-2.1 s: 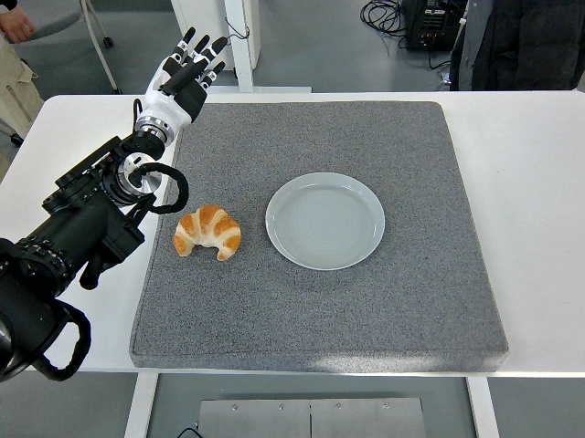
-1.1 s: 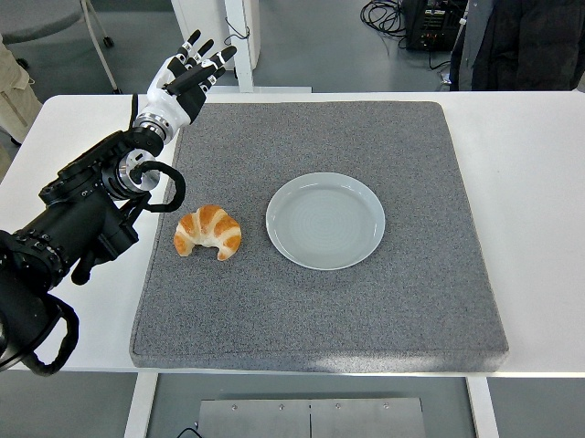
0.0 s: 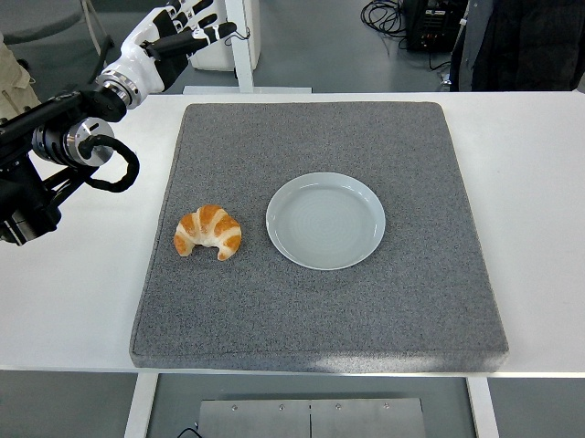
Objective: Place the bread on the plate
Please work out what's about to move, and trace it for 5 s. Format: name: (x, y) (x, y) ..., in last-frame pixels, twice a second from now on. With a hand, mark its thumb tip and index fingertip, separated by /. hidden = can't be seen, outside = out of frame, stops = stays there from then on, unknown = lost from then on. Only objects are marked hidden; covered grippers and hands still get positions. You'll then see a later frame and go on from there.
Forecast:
croissant: (207, 231) (207, 231) (207, 231) (207, 231) (207, 231) (207, 231) (207, 231) (207, 230) (206, 217) (201, 182) (195, 130)
white and black robot hand: (235, 26)/(203, 0) (237, 84)/(216, 6) (207, 136)/(216, 44) (187, 190)/(216, 101) (180, 233)/(216, 151) (203, 251)/(237, 174) (209, 256)/(240, 186) (212, 250)/(239, 201) (211, 231)/(232, 203) (205, 197)/(228, 168) (199, 146)/(224, 116)

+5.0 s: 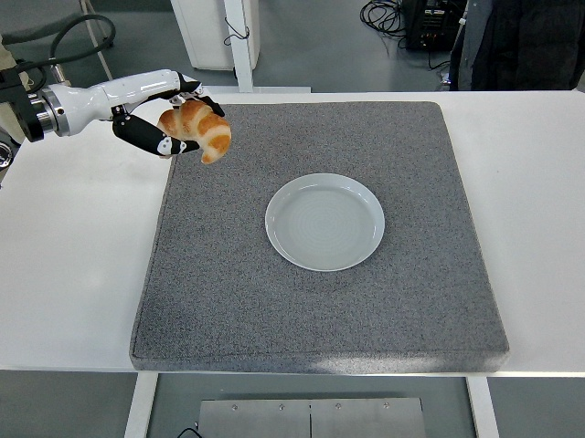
croissant: (195, 130) (216, 96) (287, 99) (328, 137) (345, 185) (343, 210) (328, 218) (324, 216) stops
white and black robot hand: (199, 146)/(224, 116) (220, 113)/(248, 83) (287, 116)/(320, 87) (326, 152)/(361, 129) (343, 198)/(376, 182) (341, 222)/(371, 207) (327, 231)/(355, 215) (323, 231)/(353, 210) (314, 226)/(371, 159) (320, 143)/(359, 52) (284, 80)/(283, 4)
human hand: outside outside outside (27, 8)/(26, 14) outside outside outside (37, 35)/(31, 46) (12, 69)/(7, 80) (33, 70)/(25, 84) (42, 69)/(34, 83)

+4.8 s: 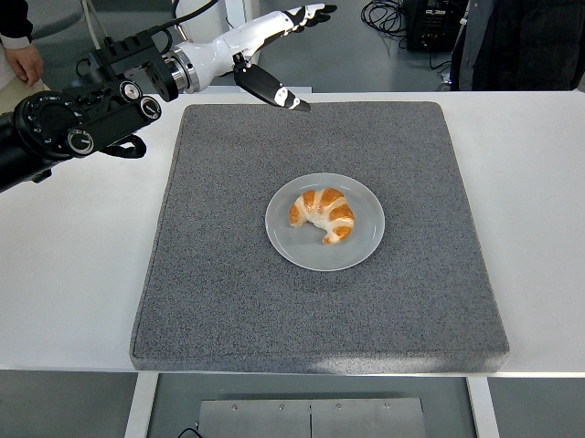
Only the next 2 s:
white and black robot hand: (310, 109)/(336, 8) (254, 48)/(222, 0) (255, 47)/(215, 3) (242, 54)/(200, 25) (232, 58)/(190, 39)
human hand: (42, 70)/(34, 84) (42, 68)/(34, 82) (30, 70)/(22, 83) (22, 66)/(14, 77) (38, 58)/(30, 70)

